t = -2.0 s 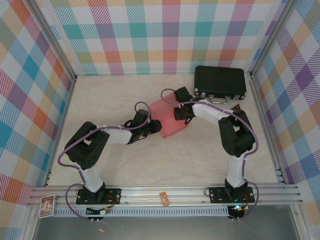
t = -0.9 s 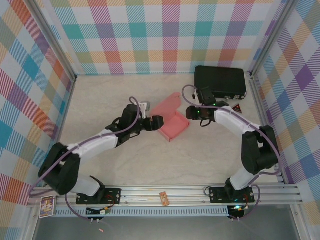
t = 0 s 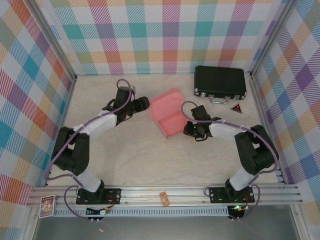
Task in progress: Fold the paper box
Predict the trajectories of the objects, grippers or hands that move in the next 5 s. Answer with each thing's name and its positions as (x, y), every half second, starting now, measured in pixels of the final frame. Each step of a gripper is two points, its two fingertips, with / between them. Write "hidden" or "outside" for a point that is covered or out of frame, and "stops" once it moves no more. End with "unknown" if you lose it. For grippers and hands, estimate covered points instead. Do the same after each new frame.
pink paper box: (169, 113) (170, 110) (170, 110) (170, 110) (170, 110) (169, 111) (168, 110) (166, 108) (165, 106) stops
robot's left gripper: (136, 105)/(146, 102) (137, 104)/(146, 100) (137, 109)/(149, 108) (143, 112)/(155, 113) (150, 105)/(158, 106) (153, 105)/(156, 105) (154, 102)/(156, 102) (152, 100)/(154, 100) stops
robot's right gripper: (186, 131)/(190, 132) (186, 129)/(190, 131) (193, 110)/(200, 111) (185, 102)/(191, 97) (181, 96)/(185, 92) (181, 98)/(183, 95) (182, 101)/(183, 101) (181, 98)/(181, 98) (178, 97)/(179, 97) stops

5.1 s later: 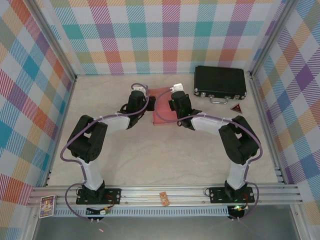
pink paper box: (165, 106) (165, 107) (166, 109) (167, 112) (167, 113) (165, 113) (163, 113) stops
robot's left gripper: (151, 99)/(154, 99) (152, 100)/(154, 100) (153, 102)/(154, 102) (155, 104)/(156, 105) (154, 105)/(158, 105) (150, 102)/(158, 103) (142, 106)/(158, 108) (129, 103)/(146, 105) (132, 102)/(145, 106) (137, 105)/(147, 108) (140, 104)/(148, 107)
robot's right gripper: (177, 96)/(178, 95) (179, 98)/(179, 98) (180, 101)/(180, 101) (182, 104)/(182, 104) (182, 105)/(183, 105) (182, 106)/(188, 106) (182, 109)/(192, 107) (188, 109)/(198, 105) (183, 105)/(190, 100) (180, 106)/(186, 102) (176, 108)/(181, 103)

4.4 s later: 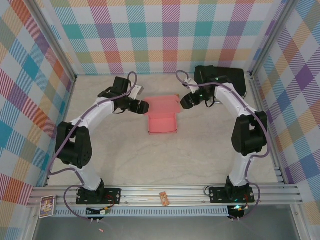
robot's left gripper: (136, 105)/(147, 108) (139, 103)/(148, 106) (143, 107)/(150, 109) (145, 106)/(147, 107) (146, 104)/(149, 104) (145, 101)/(148, 101) (145, 100)/(146, 100) (146, 101)/(147, 101) (147, 103)/(148, 103) (148, 107)/(150, 107) (147, 108)/(150, 108)
robot's right gripper: (181, 106)/(187, 101) (176, 107)/(181, 102) (175, 108)/(178, 105) (175, 106)/(176, 105) (173, 104)/(176, 103) (172, 103)/(176, 101) (174, 103)/(175, 102) (174, 104)/(174, 103) (175, 104)/(175, 104) (176, 108)/(177, 108) (176, 108)/(177, 108)

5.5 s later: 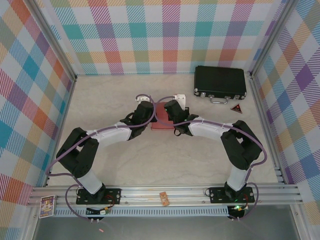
robot's left gripper: (149, 109)/(152, 109) (150, 109)/(152, 109) (151, 110)/(152, 110) (152, 115)/(152, 115) (150, 118)/(153, 118) (149, 121)/(152, 121) (147, 125)/(152, 125) (141, 130)/(148, 131) (122, 126)/(131, 125) (125, 96)/(137, 93) (144, 109)/(155, 107)
robot's right gripper: (177, 108)/(178, 108) (178, 109)/(179, 109) (178, 110)/(178, 110) (178, 113)/(179, 113) (177, 117)/(181, 117) (178, 119)/(183, 120) (177, 123)/(186, 123) (181, 129)/(190, 128) (196, 132)/(205, 133) (199, 99)/(209, 101) (179, 107)/(187, 108)

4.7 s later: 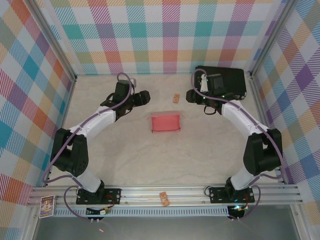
pink paper box: (166, 122) (166, 123) (166, 124) (166, 126) (166, 127) (165, 127) (165, 126) (165, 126) (164, 127) (163, 129) (162, 131)
robot's left gripper: (136, 98)/(147, 96) (147, 114)/(155, 113) (150, 125)/(157, 124) (148, 125)/(157, 124) (147, 128)/(157, 127) (150, 128)/(158, 126) (148, 127)/(157, 125) (145, 110)/(157, 110) (152, 114)/(161, 116) (152, 118)/(157, 118) (147, 129)/(153, 127)
robot's right gripper: (188, 96)/(197, 97) (177, 114)/(185, 114) (177, 124)/(183, 125) (176, 124)/(183, 125) (176, 126)/(182, 127) (175, 128)/(180, 129) (174, 123)/(180, 124) (182, 124)/(188, 125) (178, 135)/(184, 138) (173, 130)/(178, 133) (170, 126)/(176, 128)

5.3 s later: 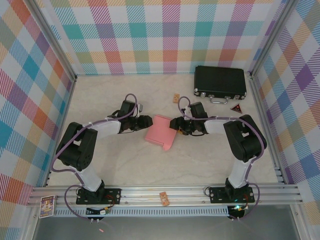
pink paper box: (162, 131) (161, 131) (158, 127) (157, 126) stops
robot's left gripper: (146, 125)/(152, 123) (150, 125)/(152, 124) (148, 124)/(151, 123) (148, 128)/(151, 127) (146, 125)/(150, 123) (148, 118)/(153, 116) (151, 115)/(156, 113) (151, 115)/(155, 113) (151, 115)/(156, 113) (155, 113)/(159, 111) (153, 109)/(158, 107)
robot's right gripper: (169, 127)/(174, 130) (166, 127)/(171, 130) (164, 120)/(168, 122) (157, 115)/(161, 117) (157, 112)/(162, 114) (169, 125)/(174, 126) (164, 131)/(169, 132) (160, 118)/(166, 120) (159, 120)/(165, 122) (159, 120)/(165, 123) (166, 120)/(174, 123)

